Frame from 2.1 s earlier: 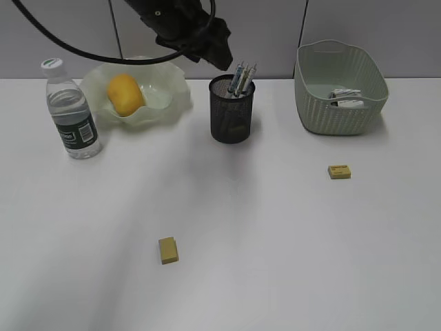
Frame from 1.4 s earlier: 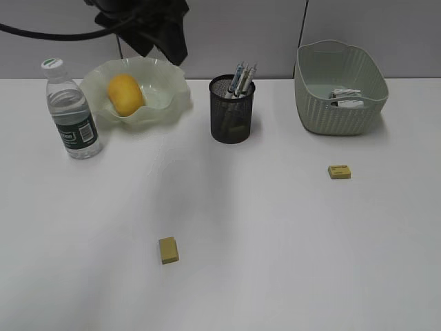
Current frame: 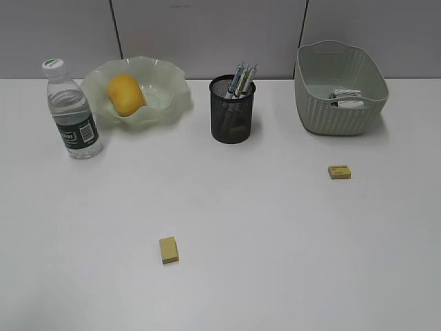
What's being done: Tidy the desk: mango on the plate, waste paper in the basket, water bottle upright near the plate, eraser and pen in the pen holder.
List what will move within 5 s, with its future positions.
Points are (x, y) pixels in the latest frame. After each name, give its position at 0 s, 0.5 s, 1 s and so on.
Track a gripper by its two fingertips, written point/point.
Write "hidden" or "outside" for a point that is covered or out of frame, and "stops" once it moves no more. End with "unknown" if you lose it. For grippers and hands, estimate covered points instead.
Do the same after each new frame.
yellow eraser with printed label: (339, 172) (339, 172) (339, 172) (339, 172) (339, 172) (339, 172) (339, 172) (333, 160) (313, 129) (285, 88) (248, 44)
robot's right gripper: outside outside outside (425, 196)/outside (356, 155)/(393, 153) (328, 161)/(363, 158) (332, 170)/(365, 167) (326, 177)/(355, 175) (332, 174)/(349, 173) (272, 89)/(289, 87) (234, 25)/(253, 24)

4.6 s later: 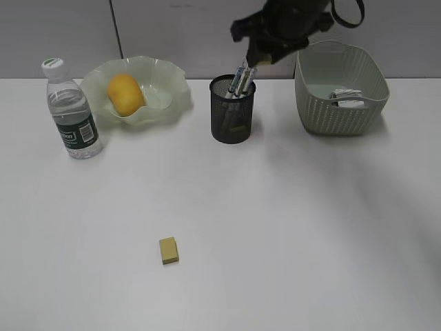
yellow eraser with printed label: (262, 59) (242, 37) (236, 74) (232, 96) (228, 117) (227, 123) stops
robot's right gripper: (251, 60)/(269, 58) (231, 34)/(249, 33) (226, 75)/(242, 73) (220, 78)/(247, 75) (230, 59)/(260, 55) (273, 13)/(309, 6) (334, 96)/(372, 84) (425, 207)/outside outside outside outside

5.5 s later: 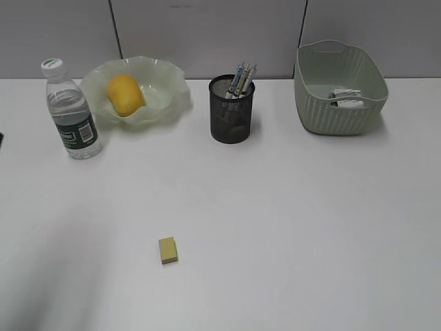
plain yellow eraser: (168, 250) (168, 250) (168, 250) (168, 250) hidden hidden hidden hidden hidden (223, 55) (236, 70)
robot's left gripper: outside (93, 157)/(120, 180) (142, 204)/(162, 236) (147, 223)/(164, 257) (158, 224)/(170, 260) (165, 231)/(178, 267) (166, 242)/(174, 260) (163, 233)/(171, 251) (195, 102)/(208, 114) (218, 45)/(234, 50) (225, 63)/(241, 65)

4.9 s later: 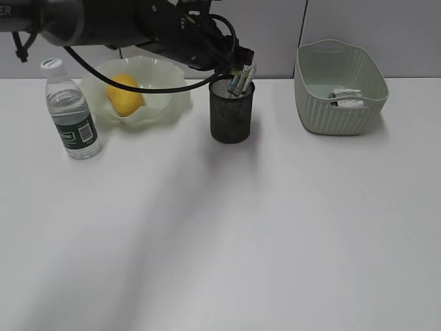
plain yellow eraser: (236, 70) hidden hidden (230, 117) stops
robot's left gripper: (226, 62)/(241, 65) (220, 68)/(235, 69) (214, 65)/(241, 66) (205, 63)/(234, 68) (139, 91)/(165, 103) (48, 142)/(78, 160) outside outside stops

